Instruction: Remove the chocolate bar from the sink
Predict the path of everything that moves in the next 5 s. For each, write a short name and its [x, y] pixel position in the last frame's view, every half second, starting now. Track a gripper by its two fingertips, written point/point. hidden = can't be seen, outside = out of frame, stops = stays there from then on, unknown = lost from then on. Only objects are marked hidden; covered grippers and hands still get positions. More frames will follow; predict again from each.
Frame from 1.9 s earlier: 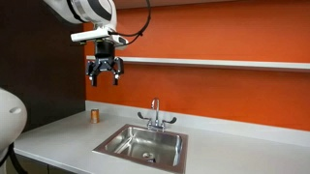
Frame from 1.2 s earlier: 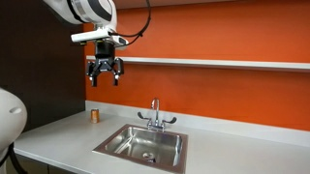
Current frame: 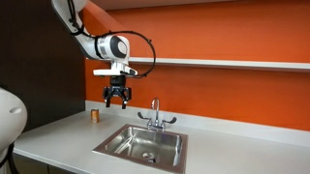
gripper: [124, 109]/[109, 108] [129, 118]/[115, 116] [135, 129]/[121, 126] [139, 133]/[125, 131] [142, 138]/[129, 136] [146, 146]/[133, 143] [147, 153]/[135, 150] [149, 159]/[137, 155] [149, 159]/[137, 155] [149, 159]/[136, 156] [148, 161]/[135, 157]

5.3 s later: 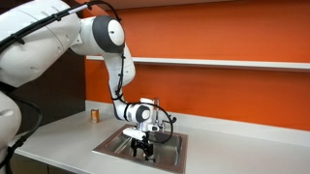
purple chocolate bar: [146, 164] [146, 164] [146, 164] [146, 164] [146, 164] [146, 164] [146, 164] [146, 164] [146, 164] [147, 163] [149, 156]
gripper: [147, 162]/[135, 157] [147, 163]/[137, 157] [146, 163]/[138, 156] [147, 163]/[140, 155] [146, 164]/[140, 157] [146, 166]/[142, 158] [146, 167]/[143, 159] [145, 166]/[144, 162] [145, 165]/[144, 162] [146, 164]/[145, 161] [150, 159]/[148, 157]

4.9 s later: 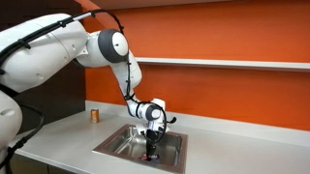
purple chocolate bar: [149, 158] [150, 151] [149, 146] [147, 140] [143, 134] [137, 128] [128, 124] [117, 124] [107, 124] [103, 128] [100, 132]
gripper: [149, 161]/[148, 158] [151, 153]/[149, 151] [150, 146]/[148, 145] [149, 142]/[145, 141] [145, 136]/[141, 135] [140, 129]/[135, 129] [131, 124]/[126, 124] [121, 122]/[116, 123] [111, 122]/[105, 124] [104, 126]/[99, 127] [103, 131]/[97, 132]

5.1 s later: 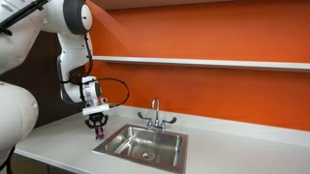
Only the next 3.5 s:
gripper: [102, 131]/[97, 133] [102, 134]/[96, 135] [110, 128]/[96, 132] [120, 128]/[106, 131] [127, 139]/[113, 140] [130, 146]/[116, 145] stops

